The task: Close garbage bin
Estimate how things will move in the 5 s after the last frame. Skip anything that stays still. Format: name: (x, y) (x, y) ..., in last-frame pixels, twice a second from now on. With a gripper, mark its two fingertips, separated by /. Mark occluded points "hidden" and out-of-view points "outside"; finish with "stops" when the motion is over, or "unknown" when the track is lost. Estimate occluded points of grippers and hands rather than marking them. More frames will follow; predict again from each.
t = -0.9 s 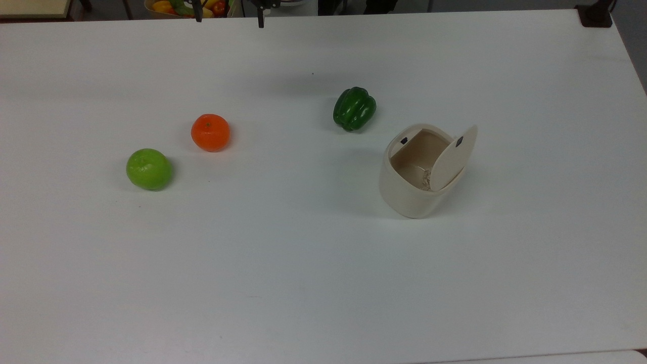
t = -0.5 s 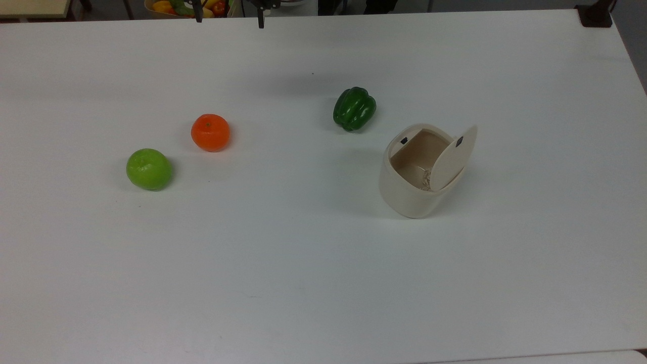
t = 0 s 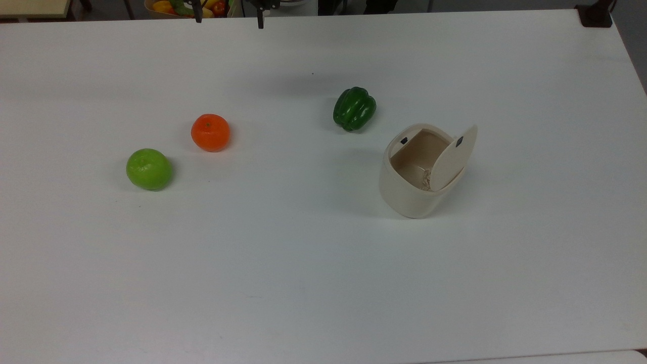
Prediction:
gripper: (199, 19)/(256, 25) (200, 20)/(255, 26) (223, 28)/(230, 29) (230, 53)/(230, 53) (297, 103)/(297, 103) (391, 125)/(391, 125) (443, 133)/(444, 133) (474, 157)/(475, 157) (485, 156)/(486, 156) (461, 142)/(462, 142) (438, 143)/(439, 143)

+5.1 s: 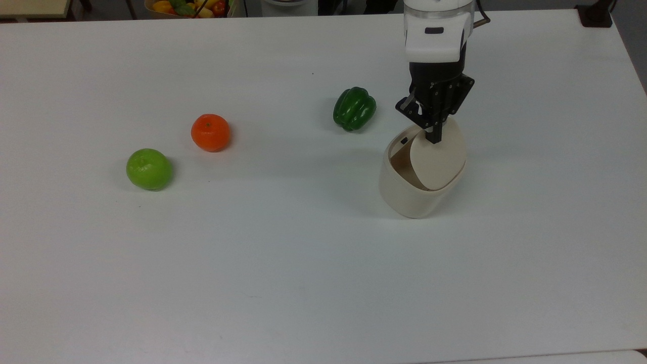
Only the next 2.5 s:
cream garbage bin lid: (439, 154) (431, 154) (427, 158) stops
gripper: (433, 142)/(434, 142) (419, 140)/(419, 140) (413, 150)/(413, 149) (413, 150)/(413, 150) (407, 136)/(407, 135) (316, 77)/(316, 77)

